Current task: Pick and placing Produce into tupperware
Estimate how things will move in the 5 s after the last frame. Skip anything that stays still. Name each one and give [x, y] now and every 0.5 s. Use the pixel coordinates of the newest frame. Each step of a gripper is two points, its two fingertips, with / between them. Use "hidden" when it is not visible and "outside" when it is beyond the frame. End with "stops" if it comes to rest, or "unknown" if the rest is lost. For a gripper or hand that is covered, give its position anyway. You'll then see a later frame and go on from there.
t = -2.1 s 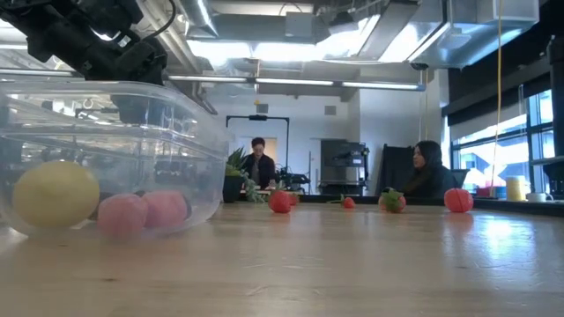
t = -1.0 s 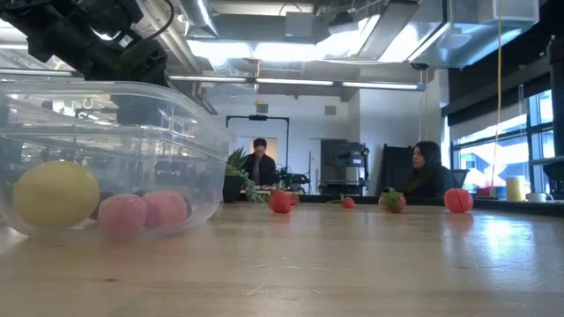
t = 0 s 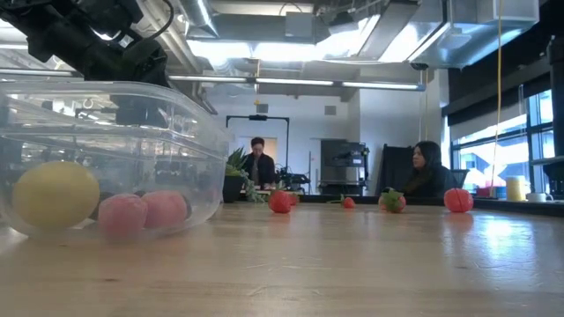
robot's right gripper: outside outside outside outside outside outside [527, 148]/[528, 151] outside/[269, 4] [146, 81]/[151, 87] [134, 89]/[148, 101] outside/[174, 34]

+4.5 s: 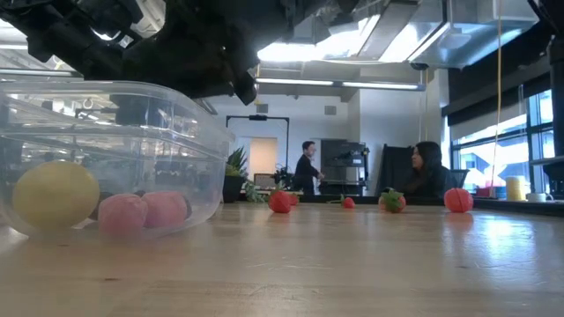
robot's right gripper: [134, 89]/[148, 101] outside/[174, 34] outside outside outside outside outside outside outside outside outside

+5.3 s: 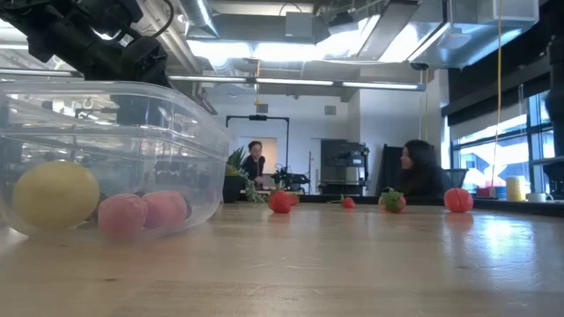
yellow pear: hidden [388, 173] [292, 165] [197, 157] [178, 178] [192, 194] stops
red strawberry: [280, 202] [280, 202] [280, 202] [280, 202] [280, 202] [280, 202] [280, 202] [280, 202] [278, 192] [266, 145] [254, 98]
yellow lemon: [56, 195] [56, 195] [57, 195] [58, 195] [77, 195] [87, 195] [78, 195] [72, 195] stops
round pink fruit: [123, 216] [123, 216] [123, 216] [123, 216] [135, 215] [141, 215] stops
robot's left gripper: [180, 130]/[188, 114] [179, 131]/[187, 116] [179, 131]/[186, 116] [178, 132]/[184, 119] [178, 132]/[184, 119] [178, 133]/[183, 120] [174, 137]/[179, 124] [159, 150]/[165, 139] stops
robot's right gripper: outside [402, 194]/[386, 198] outside/[168, 27] [128, 121]/[151, 139] [127, 134]/[161, 159] [193, 53]/[220, 83] [262, 122]/[288, 128] [266, 187]/[290, 184] [269, 216]/[292, 213] [276, 209]/[287, 207] [243, 105]/[256, 112]

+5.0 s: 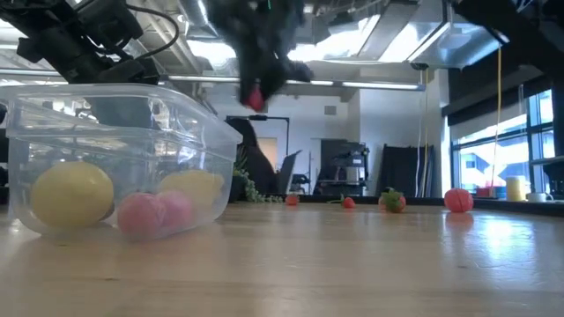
red strawberry: [254, 98] [199, 141] [145, 185] [134, 194] stops
robot's right gripper: [243, 105]/[256, 112] [166, 100]/[184, 114] [159, 125]/[196, 148] [230, 65]/[259, 92] [302, 66]/[321, 77] [388, 130]/[394, 129] [420, 194]/[421, 189] [426, 203]/[423, 197] [429, 205]/[425, 199] [430, 200]/[412, 196] [406, 199]/[381, 194]

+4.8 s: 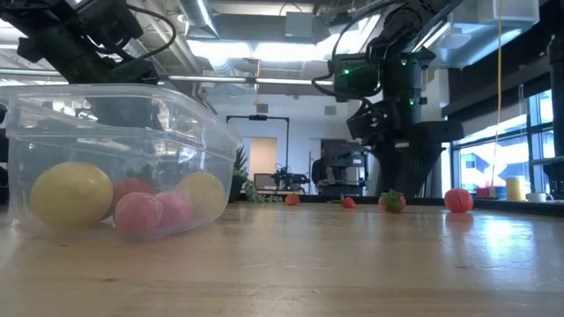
strawberry with green leaves: [394, 202] [394, 202] [397, 203] [456, 204] [495, 205] [505, 207] [514, 209] stops
robot's right gripper: [413, 195]/[391, 192] [403, 203]/[378, 199] [409, 221]/[390, 217] [403, 220]/[398, 218] [403, 219]/[402, 218] [481, 184]/[481, 184] [497, 170]/[497, 169] [498, 169]/[497, 168] [501, 171]/[495, 167] [488, 178]/[488, 170] [448, 140]/[448, 143]

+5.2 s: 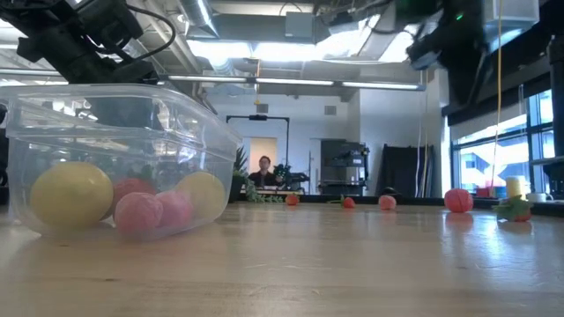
strawberry with green leaves: [516, 210] [516, 210] [516, 210] [516, 210] [516, 210] [516, 210] [516, 210] [514, 209] [413, 134] [313, 59] [253, 14]
robot's right gripper: [462, 107]/[468, 113] [477, 94]/[495, 100] [526, 161]/[504, 169] [540, 182]/[514, 186] [524, 196]/[504, 197] [522, 210]/[504, 209] [529, 228]/[510, 223] [525, 227]/[515, 224] [509, 217]/[501, 216] [317, 48]/[318, 66] [188, 16]/[192, 40]

